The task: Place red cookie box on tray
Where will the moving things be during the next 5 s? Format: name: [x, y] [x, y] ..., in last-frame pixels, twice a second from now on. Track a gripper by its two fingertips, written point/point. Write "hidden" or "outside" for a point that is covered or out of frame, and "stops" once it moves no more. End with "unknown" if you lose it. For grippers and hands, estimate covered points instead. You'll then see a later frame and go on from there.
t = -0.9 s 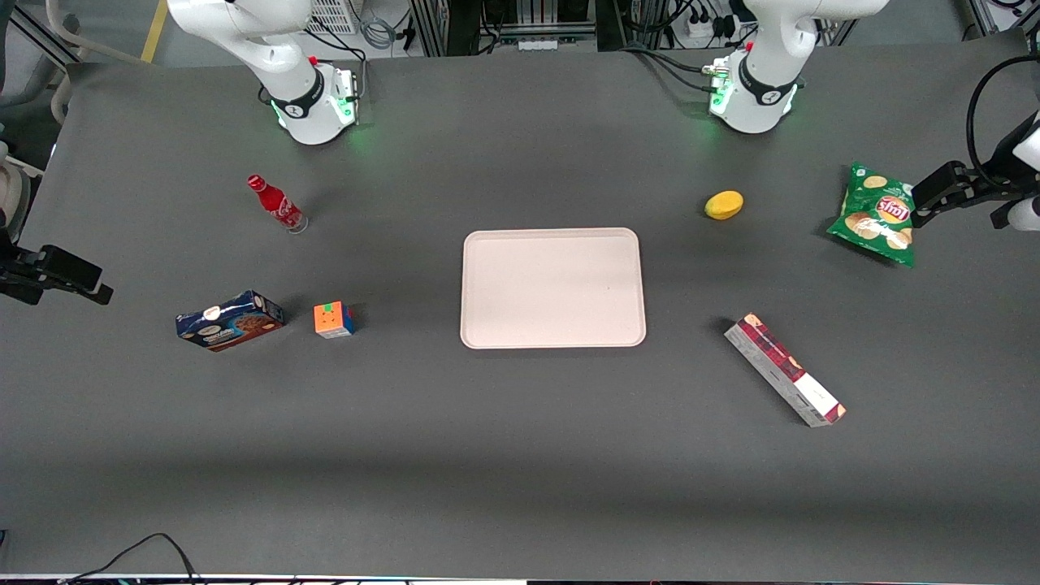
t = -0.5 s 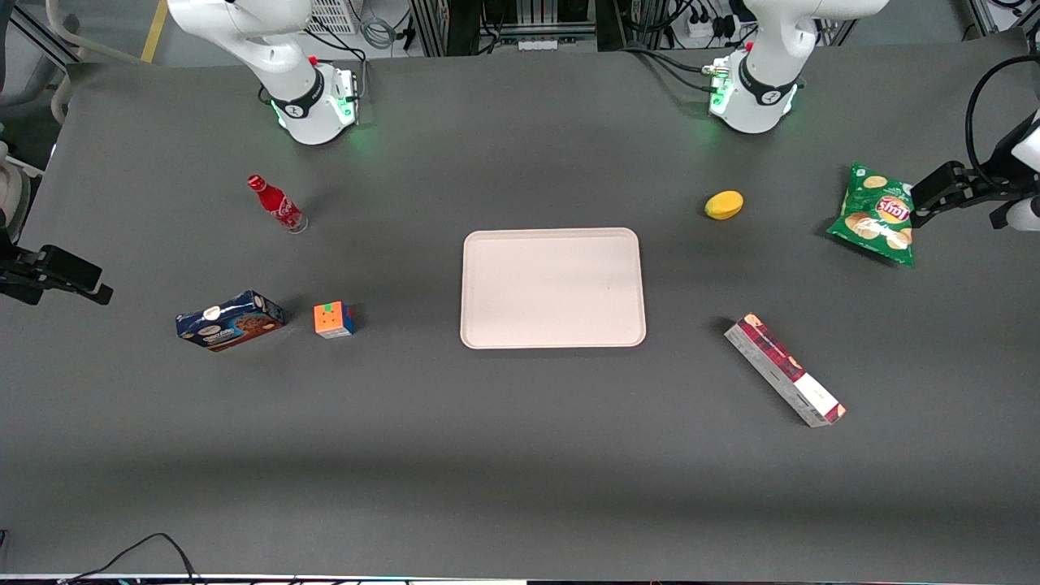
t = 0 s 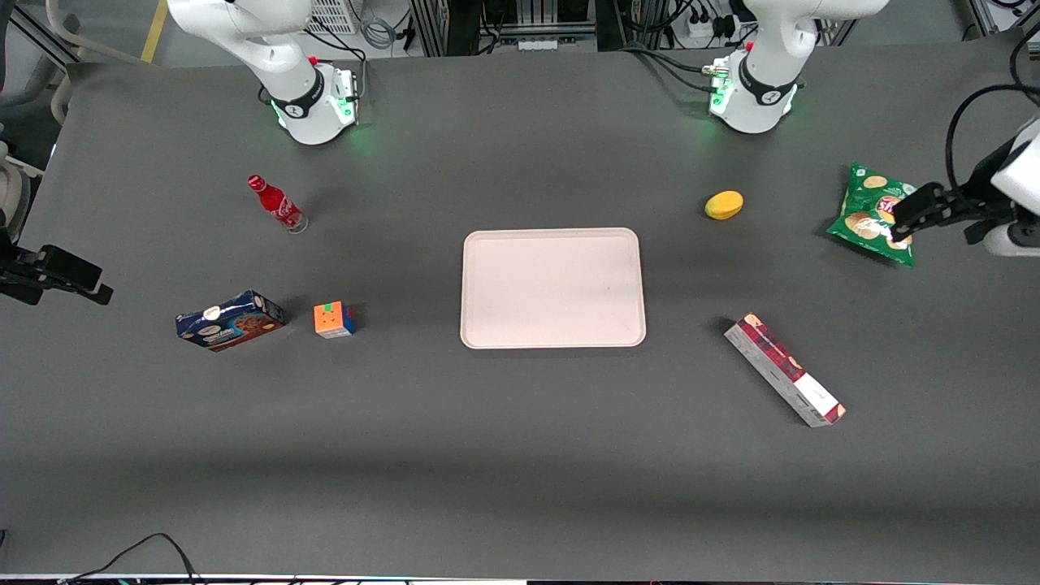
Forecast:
red cookie box: [785, 370] [785, 370] [785, 370] [785, 370] [785, 370] [785, 370] [786, 370] [790, 370] [803, 357] [769, 317] [713, 290]
gripper: [894, 236]/[964, 237] [846, 311]/[899, 291] [806, 355]/[850, 329] [785, 382]/[819, 349] [777, 387]/[809, 356] [775, 390]/[806, 360] [778, 381]/[793, 367] [785, 378]/[791, 375] [804, 374]/[812, 373] [772, 322]/[781, 323] [666, 274]/[675, 276]

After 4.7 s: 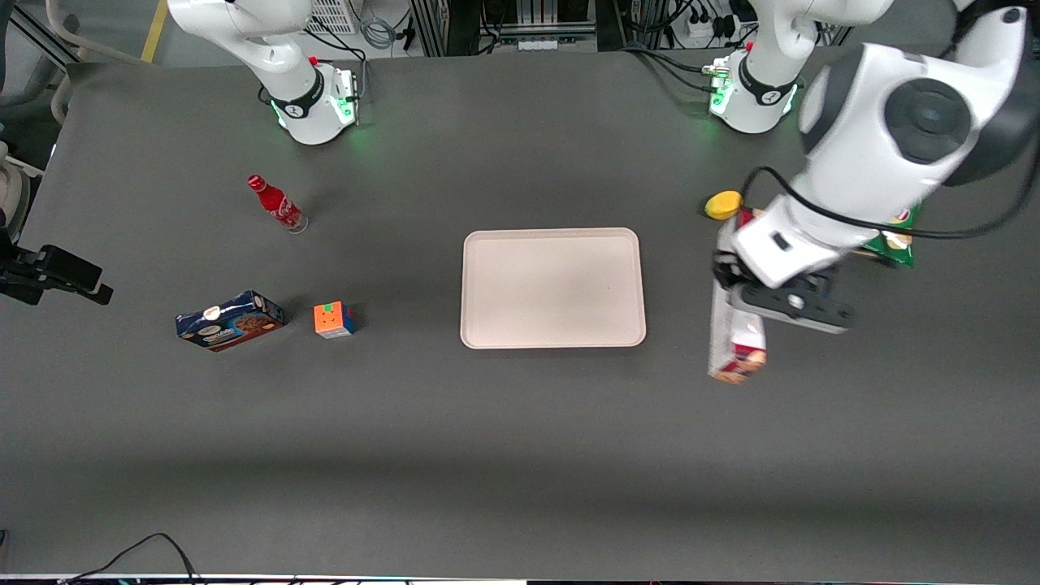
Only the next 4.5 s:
red cookie box: [739, 294] [696, 288] [653, 281] [618, 276] stops
gripper: [732, 300]/[741, 302] [637, 272]/[645, 273] [621, 274]/[628, 274] [611, 278]/[617, 278] [611, 279]/[617, 279] [607, 282]/[626, 283] [601, 291]/[647, 292] [686, 297]/[743, 295] [830, 246]/[896, 245] [916, 214]/[992, 213]

